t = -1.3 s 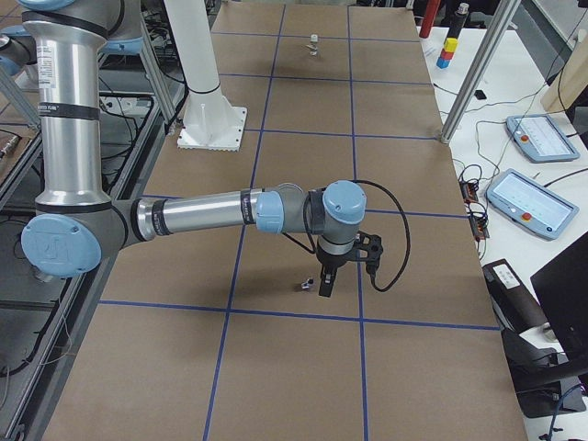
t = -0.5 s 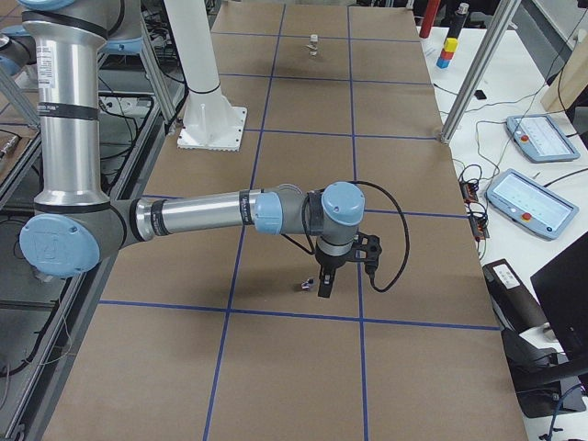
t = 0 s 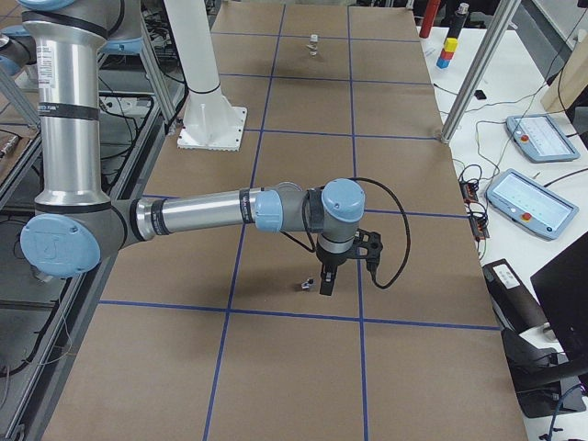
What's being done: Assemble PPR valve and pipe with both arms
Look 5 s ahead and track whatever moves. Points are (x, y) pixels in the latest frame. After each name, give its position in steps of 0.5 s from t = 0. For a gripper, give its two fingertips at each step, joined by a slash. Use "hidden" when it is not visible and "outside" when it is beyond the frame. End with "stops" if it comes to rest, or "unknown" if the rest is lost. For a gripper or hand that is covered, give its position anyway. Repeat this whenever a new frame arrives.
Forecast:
robot's left gripper: outside/(327, 1) outside/(327, 7) (326, 13)/(323, 22) (316, 27)/(313, 35) (312, 33)/(309, 42) (311, 38)/(308, 47) stops
robot's right gripper: (329, 260)/(325, 291) (337, 251)/(336, 281) stops

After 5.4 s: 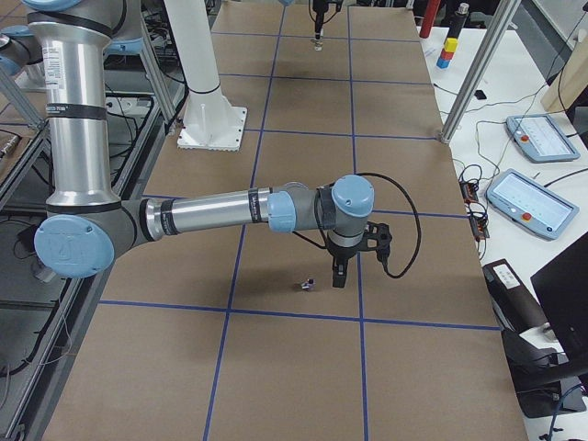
white and brass PPR valve: (318, 40) (320, 63) (324, 86) (332, 110) (332, 119) (331, 123) stops
robot's left gripper: (317, 39)/(316, 44) (320, 52)/(319, 57) (325, 82)/(326, 88) (334, 107)/(334, 113) (331, 115)/(331, 122) (331, 118)/(331, 125) stops

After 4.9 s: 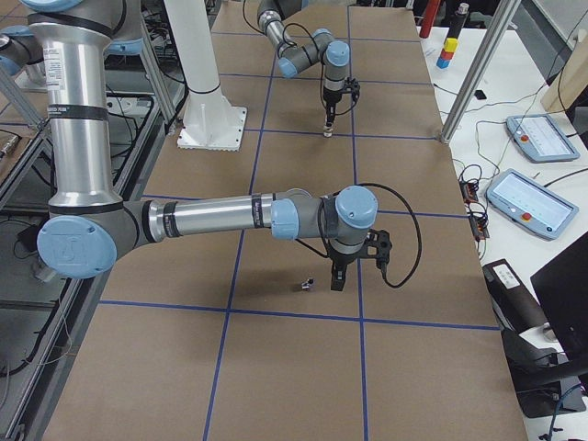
robot's left gripper: (328, 122)/(328, 129) (328, 120)/(328, 130) (328, 117)/(328, 130) (332, 102)/(332, 114) (336, 74)/(334, 84) stops
robot's right gripper: (338, 254)/(335, 284) (337, 256)/(334, 287) (337, 255)/(335, 285) (339, 257)/(339, 287) (325, 265)/(329, 295) (306, 266)/(310, 294) (301, 269)/(306, 296) (304, 270)/(310, 296) (306, 273)/(312, 297) (306, 278)/(310, 294) (308, 278)/(311, 289)

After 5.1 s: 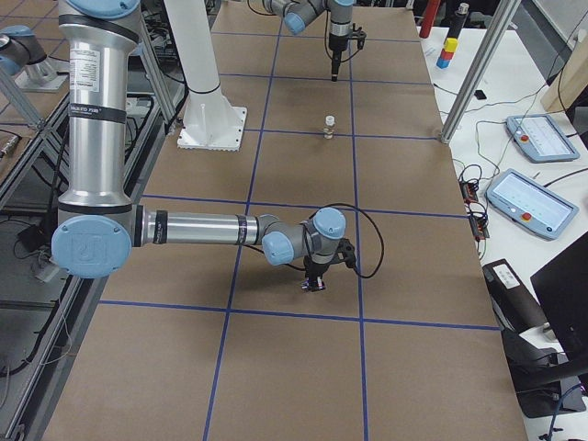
small chrome pipe fitting: (307, 285) (309, 281) (312, 278) (320, 257) (344, 195) (354, 152) (347, 136) (339, 120) (334, 112) stops
robot's left gripper: (334, 73)/(333, 84) (333, 75)/(331, 86) (331, 76)/(330, 87) (331, 76)/(330, 86) (342, 65)/(338, 76) (352, 46)/(347, 56) (346, 43)/(341, 52) stops
robot's right gripper: (308, 278)/(311, 289) (308, 279)/(311, 290) (309, 281)/(311, 288) (323, 263)/(325, 270) (358, 196)/(359, 203) (356, 132)/(355, 137) (347, 109)/(346, 114) (339, 109)/(338, 113) (337, 108)/(336, 112) (334, 110)/(333, 114) (332, 111)/(331, 115)

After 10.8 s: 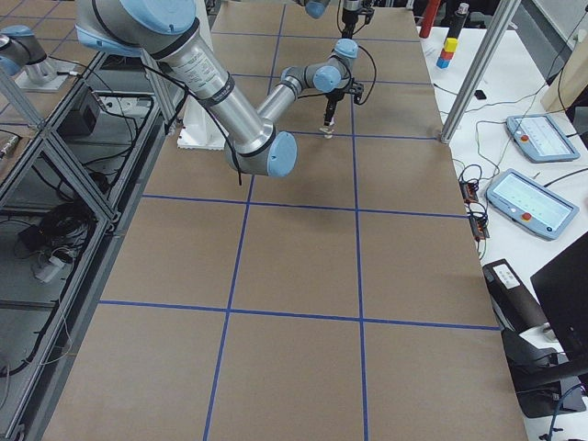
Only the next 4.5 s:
robot's left gripper: (347, 45)/(342, 54) (347, 45)/(342, 54) (348, 43)/(343, 52) (355, 19)/(349, 28) outside/(349, 7) outside/(346, 2) outside/(339, 0) outside/(333, 2) stops
robot's right gripper: (329, 112)/(326, 126) (329, 108)/(326, 123) (334, 92)/(330, 107) (342, 122)/(343, 140) (346, 195)/(354, 219) (337, 238)/(341, 268) (337, 262)/(341, 293) (327, 283)/(329, 317) stops

